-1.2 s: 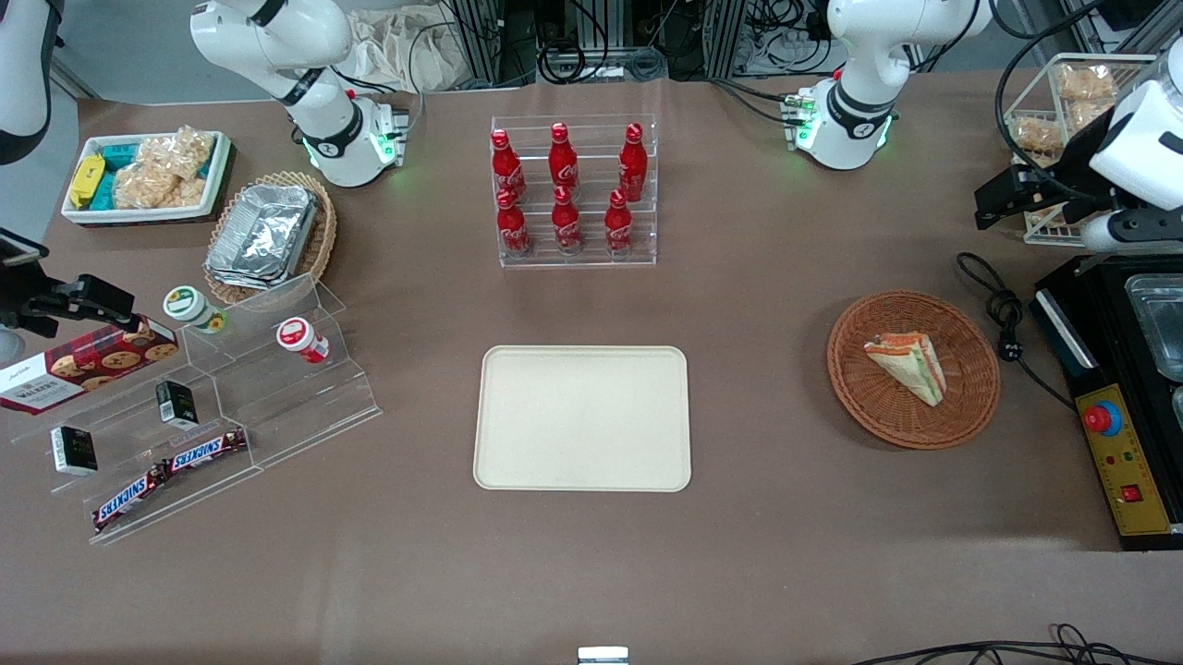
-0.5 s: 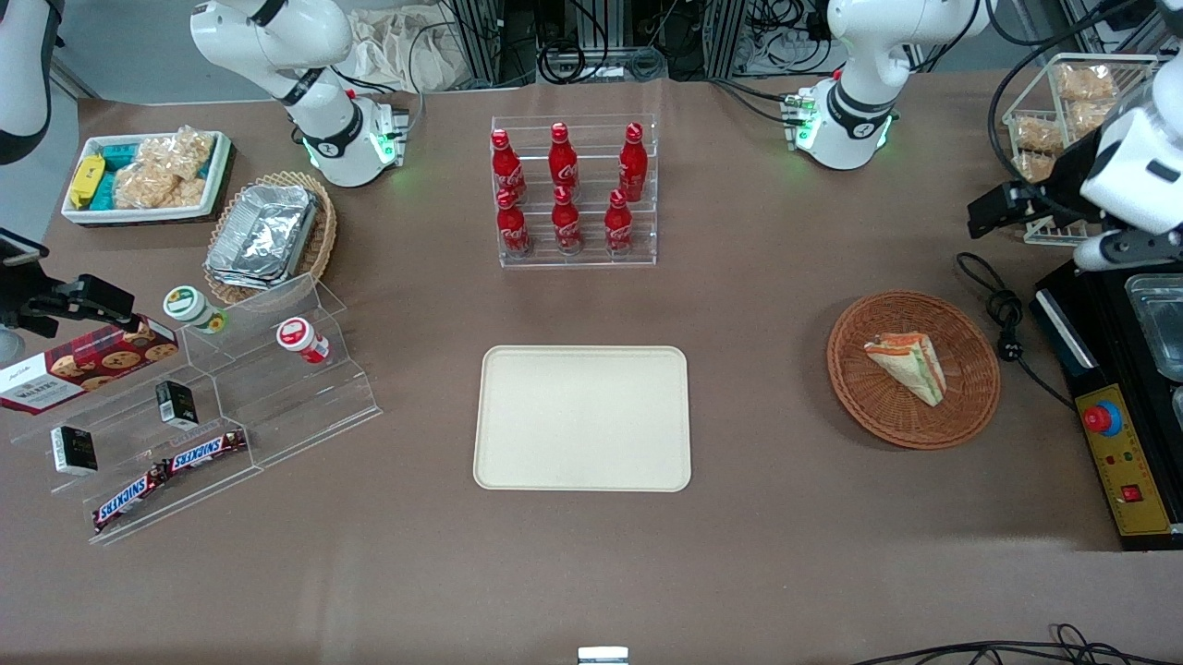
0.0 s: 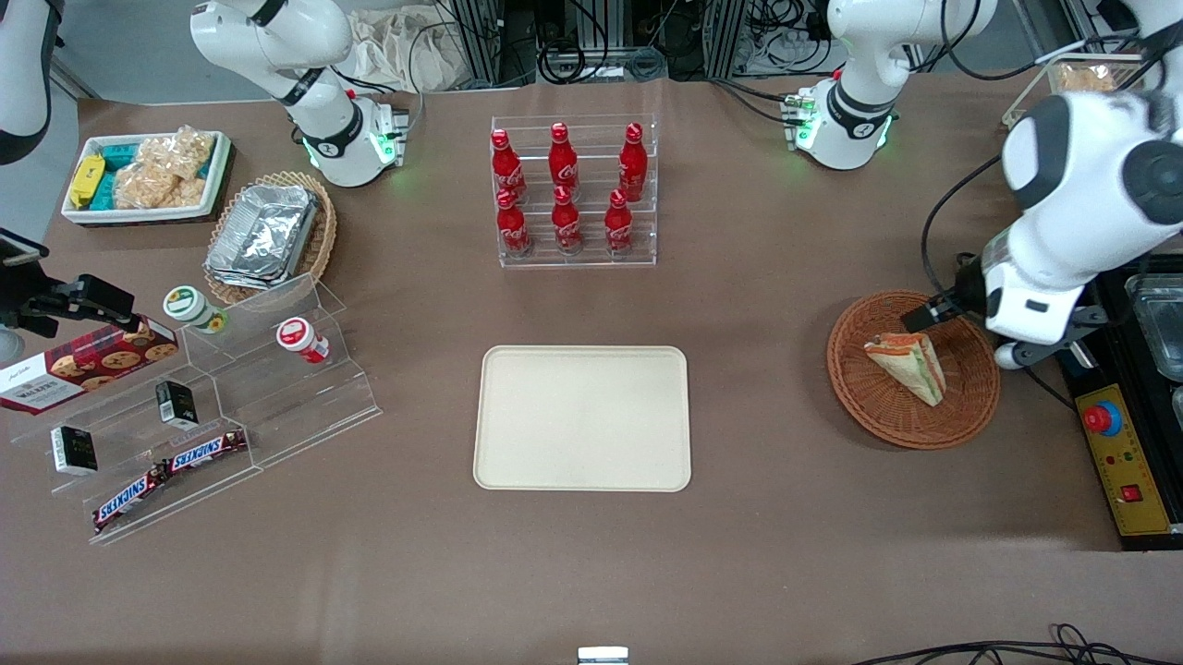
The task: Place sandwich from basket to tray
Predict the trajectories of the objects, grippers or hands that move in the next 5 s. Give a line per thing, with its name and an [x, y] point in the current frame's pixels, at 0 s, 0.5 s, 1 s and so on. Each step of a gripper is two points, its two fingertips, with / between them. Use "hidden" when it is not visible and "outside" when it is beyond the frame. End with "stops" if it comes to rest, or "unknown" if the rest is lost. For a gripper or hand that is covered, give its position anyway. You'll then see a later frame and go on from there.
wrapped triangular sandwich: [909, 364] [909, 364] [909, 364] [910, 363] [917, 351] [864, 334] [745, 351] [732, 366] [869, 354] [783, 358] [734, 376]
gripper: [913, 336]/[962, 309] [883, 358]/[923, 328] [908, 367]/[945, 334] [908, 378]/[927, 359] [916, 366]/[930, 355] [867, 339]/[879, 334] [738, 351]/[750, 350] [721, 366]/[733, 364] [876, 355]/[886, 350] [778, 362]/[789, 359] [694, 402]/[706, 401]

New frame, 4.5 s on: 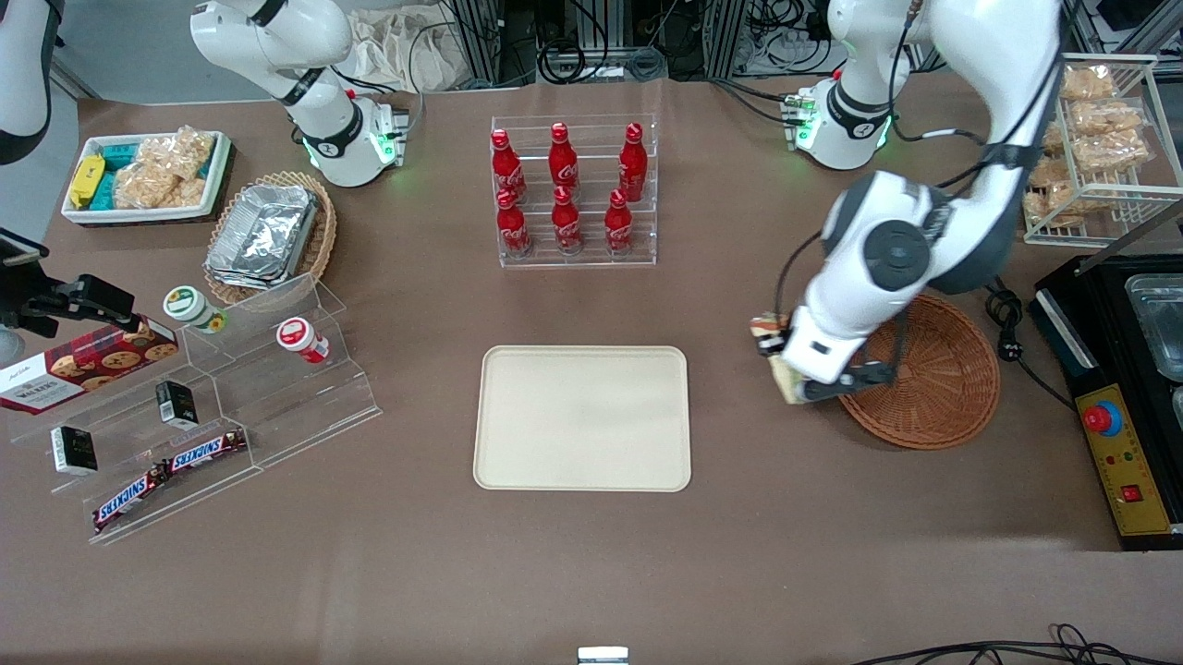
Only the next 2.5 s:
wrapped triangular sandwich: [782, 358] [734, 376] [685, 394] [647, 408] stops
gripper: [777, 362]/[788, 359] [694, 402]/[705, 401] [662, 409]/[672, 409] [638, 411]/[680, 410] [738, 412]/[795, 394] [883, 303]/[950, 286]

